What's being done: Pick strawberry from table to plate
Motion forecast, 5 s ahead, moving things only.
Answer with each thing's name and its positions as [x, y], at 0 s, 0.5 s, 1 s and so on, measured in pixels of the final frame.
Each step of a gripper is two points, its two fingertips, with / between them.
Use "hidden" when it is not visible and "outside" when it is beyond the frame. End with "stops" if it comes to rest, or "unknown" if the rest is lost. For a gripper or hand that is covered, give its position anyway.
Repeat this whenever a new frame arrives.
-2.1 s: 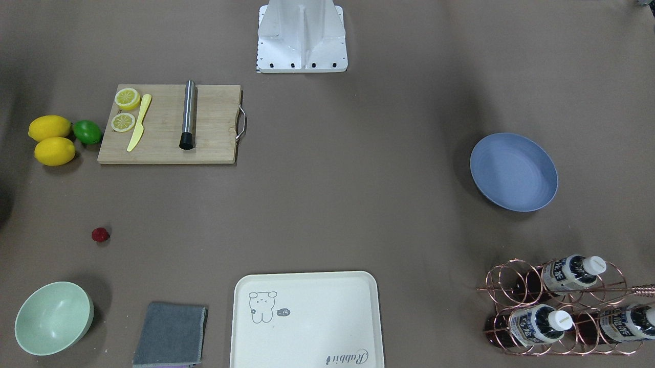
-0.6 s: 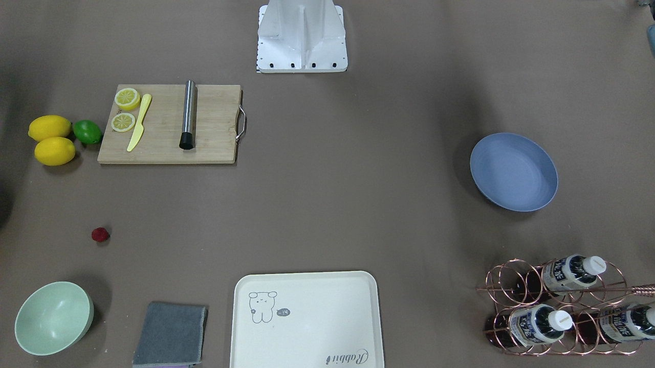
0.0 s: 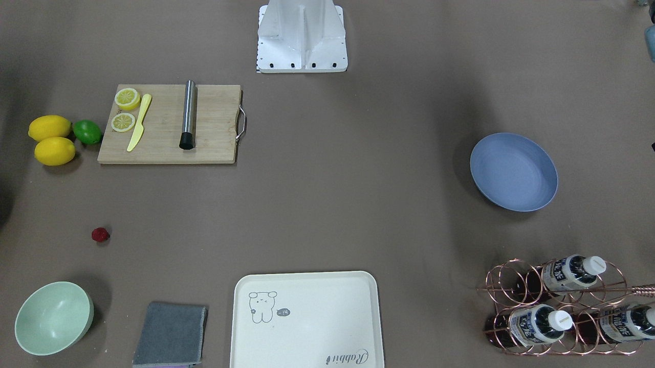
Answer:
blue plate: [514, 172] [514, 172] [514, 172] [514, 172] [514, 172] [514, 172] [514, 172] [505, 174] [477, 182] [448, 190] [368, 191]
robot's left gripper: outside outside/[653, 150] outside/[653, 151] outside/[637, 154] [652, 165]/[612, 157] [589, 174]/[554, 168] [571, 186]/[539, 180] [565, 189]/[539, 184] [548, 184]/[545, 183] [508, 188]/[506, 188] [408, 189]/[407, 189]
robot's right gripper: outside outside outside outside outside outside outside outside outside [49, 193]/[5, 205] [95, 218]/[52, 229]

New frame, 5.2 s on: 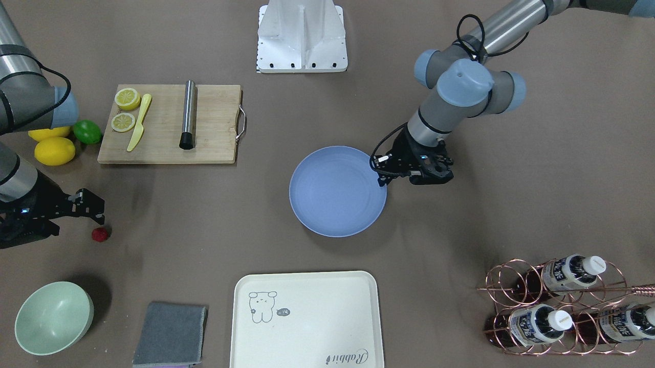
blue plate: [338, 191] [320, 184] [303, 177] stops
red strawberry: [100, 235] [102, 235] [104, 235] [165, 211] [244, 179] hidden hidden hidden [280, 164] stops
robot's left gripper: [385, 185]/[383, 185] [350, 171]/[349, 171] [343, 165]/[337, 165] [380, 165]/[348, 163] [455, 182]/[422, 178] [495, 184]/[461, 179] [499, 181]/[465, 175] [528, 176]/[494, 170] [600, 158]/[566, 150] [653, 140]/[617, 131] outside/[620, 130]
robot's right gripper: [103, 224]/[60, 235] [115, 233]/[77, 242] [113, 238]/[97, 243] [161, 223]/[147, 226] [258, 176]/[246, 179] [298, 167]/[286, 169] [304, 169]/[277, 172] [245, 186]/[205, 190] [51, 203]/[2, 213] outside outside

